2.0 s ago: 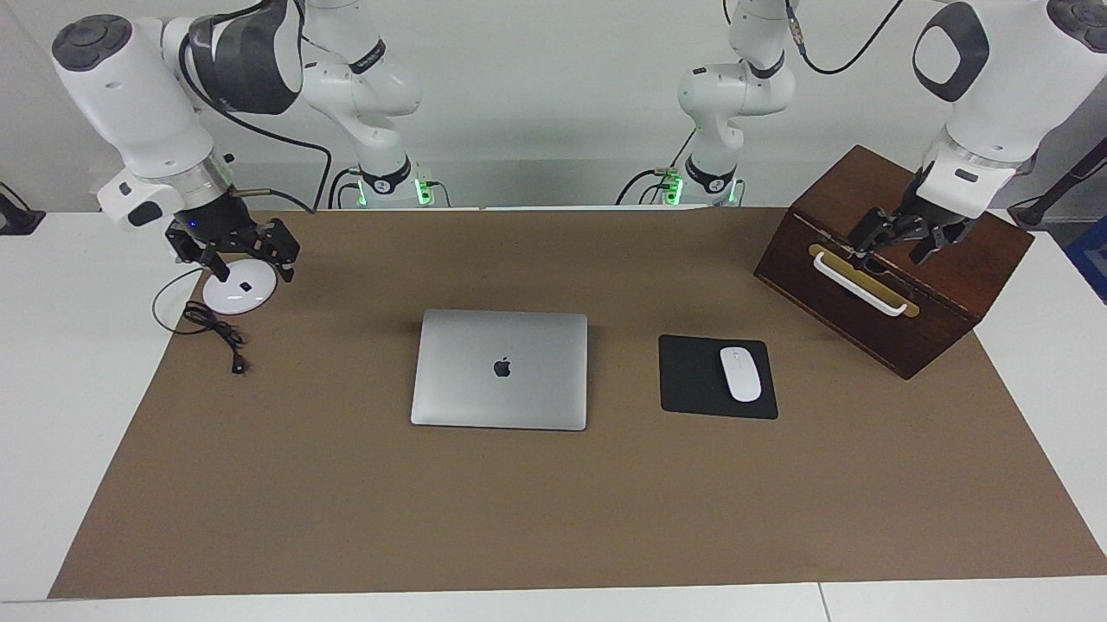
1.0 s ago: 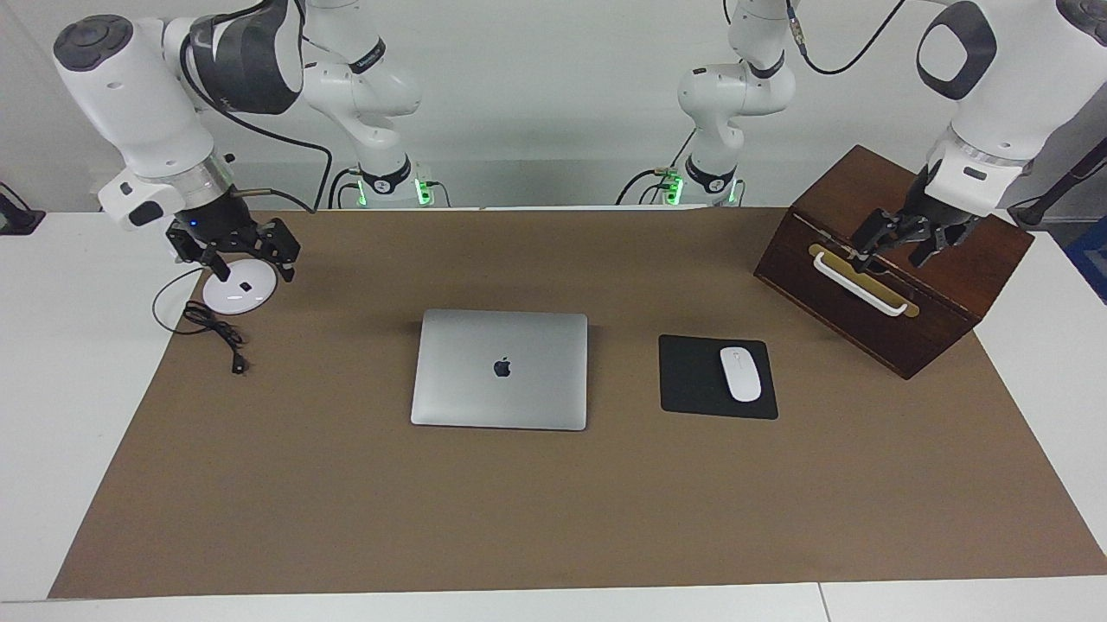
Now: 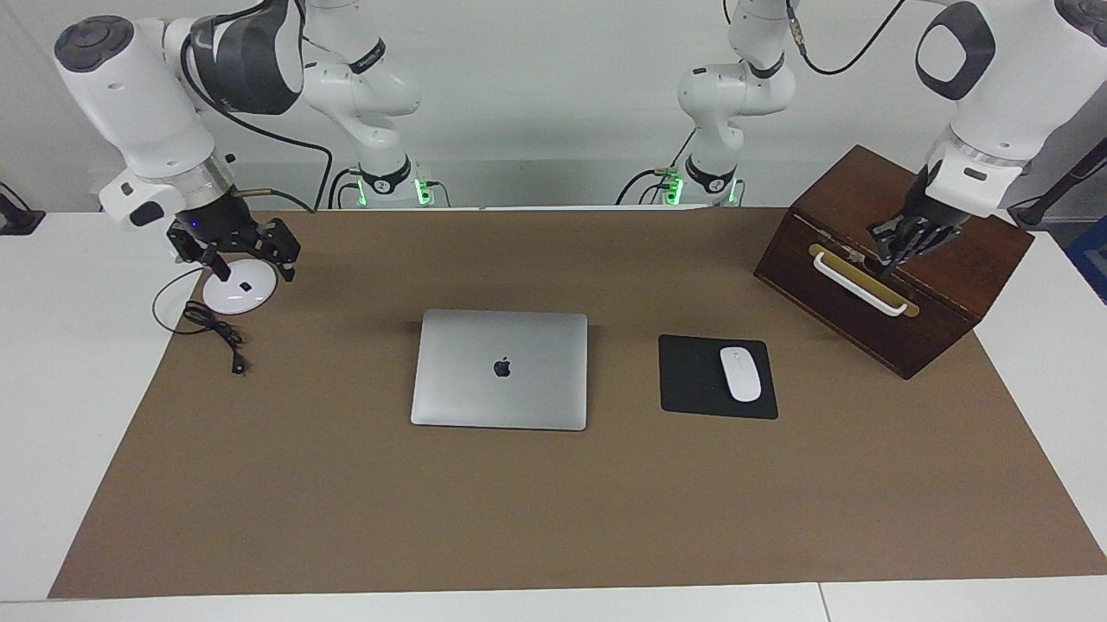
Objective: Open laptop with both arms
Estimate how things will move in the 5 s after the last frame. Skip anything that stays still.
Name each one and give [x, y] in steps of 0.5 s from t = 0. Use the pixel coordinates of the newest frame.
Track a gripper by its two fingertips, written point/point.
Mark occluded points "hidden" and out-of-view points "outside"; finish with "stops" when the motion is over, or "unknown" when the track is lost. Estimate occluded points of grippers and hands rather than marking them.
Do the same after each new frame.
robot's left gripper: [882, 271]/[882, 271] [876, 284]/[876, 284] [804, 311]/[804, 311] [722, 309]/[723, 309] [662, 295]/[662, 296] [638, 291]/[638, 291] [627, 298]/[628, 298] [614, 310]/[614, 310] [592, 313]/[593, 313] stops
robot's right gripper: [229, 277]/[288, 278] [228, 277]/[288, 278] [225, 286]/[285, 287] [276, 351]/[325, 349] [413, 349]/[449, 346] [471, 311]/[500, 311] [491, 291]/[516, 293] [490, 291]/[514, 294] [484, 298]/[509, 302] stops

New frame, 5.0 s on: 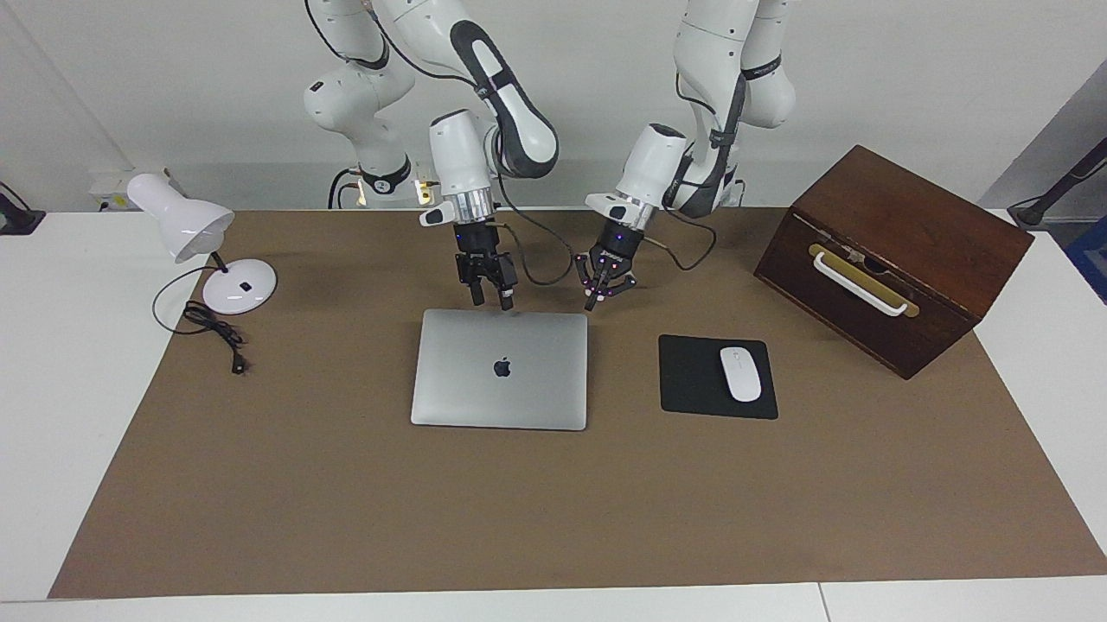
robot's left gripper: [588, 311]/[588, 311] [590, 319]/[591, 319] [588, 331]/[588, 331] [588, 340]/[589, 340] stops

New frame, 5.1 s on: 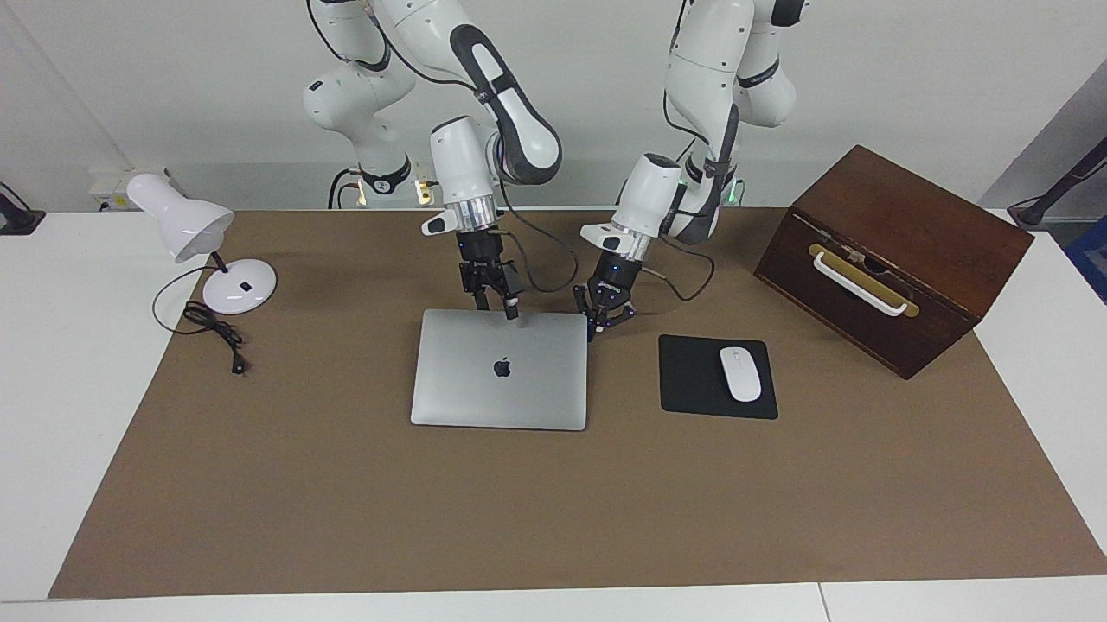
robot's right gripper: [485, 315]/[512, 319] [486, 315]/[512, 320] [486, 315]/[512, 320] [487, 316]/[513, 320] [490, 317]/[516, 321] [493, 318]/[519, 321] [492, 330]/[520, 331] [486, 342]/[515, 342] [489, 342]/[518, 341] [495, 341]/[523, 340] [505, 340]/[533, 337]

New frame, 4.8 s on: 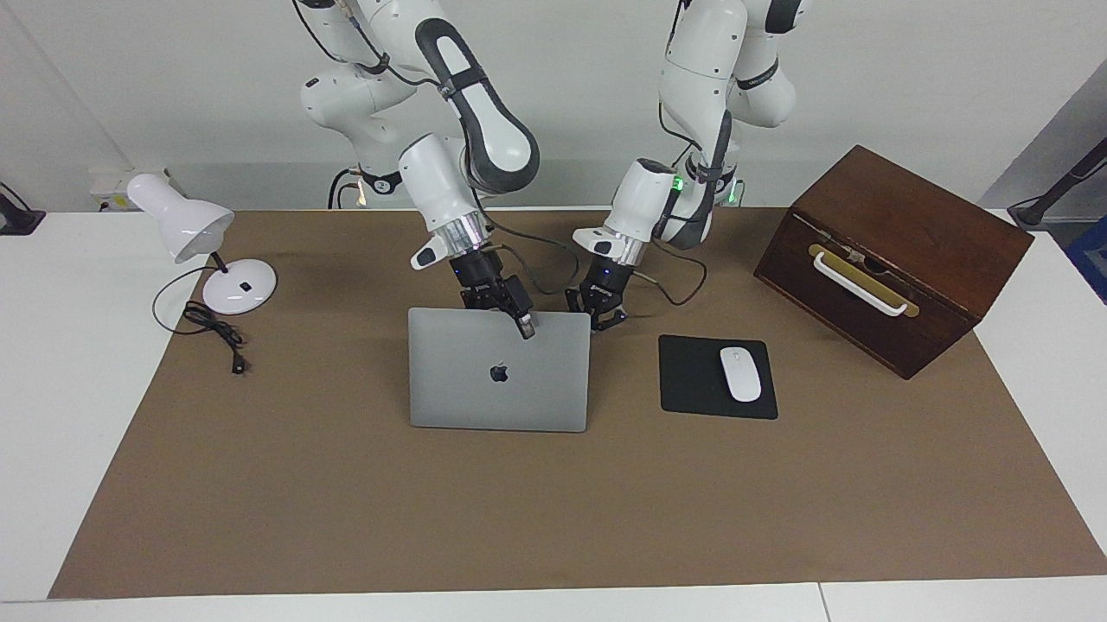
robot's right gripper: [500, 341]/[529, 338] [517, 337]/[545, 333] [523, 337]/[551, 329] [528, 333]/[560, 325] [524, 330]/[558, 324] [517, 330]/[553, 323] [488, 332]/[525, 327] [466, 333]/[505, 327] [453, 331]/[495, 325] [442, 337]/[487, 331] [424, 343]/[471, 337]

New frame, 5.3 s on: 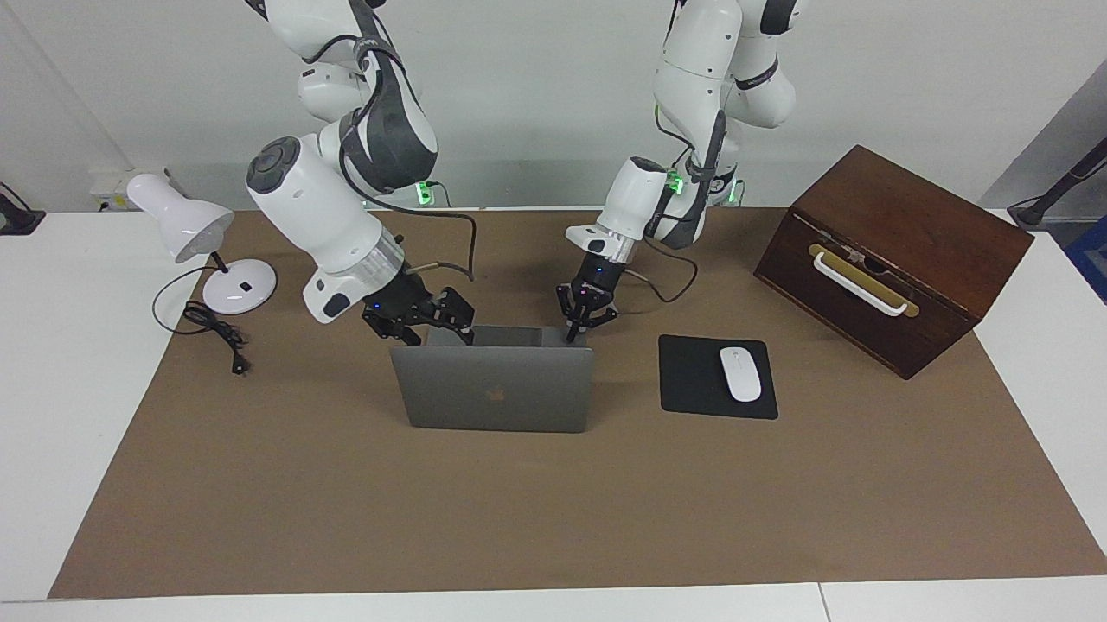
robot's left gripper: [570, 341]/[570, 342] [570, 342]/[570, 342] [570, 342]/[570, 342] [569, 342]/[570, 342] [566, 343]/[566, 343] [562, 341]/[562, 341] [577, 329]/[577, 329] [611, 309]/[612, 309] [708, 298]/[708, 298] [800, 273]/[800, 273] [825, 256]/[863, 255]
robot's right gripper: [419, 347]/[468, 342] [402, 352]/[452, 348] [398, 361]/[448, 358] [391, 367]/[442, 364] [365, 362]/[415, 360] [237, 311]/[296, 303] [152, 296]/[216, 290] [172, 307]/[233, 305] [220, 302]/[281, 300] stops

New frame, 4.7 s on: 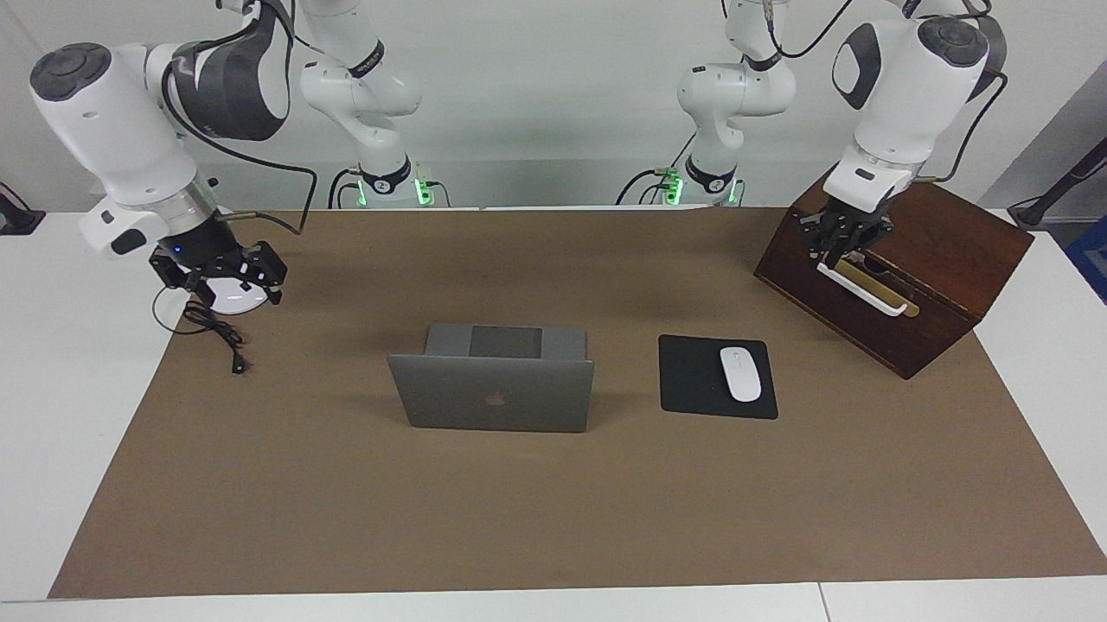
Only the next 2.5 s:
robot's left gripper: [815, 265]/[829, 265] [837, 248]/[893, 245] [882, 235]/[940, 228] [873, 234]/[930, 227] [857, 240]/[914, 235] [854, 240]/[910, 236]
robot's right gripper: [214, 302]/[275, 300] [214, 294]/[275, 292] [209, 286]/[271, 284] stops

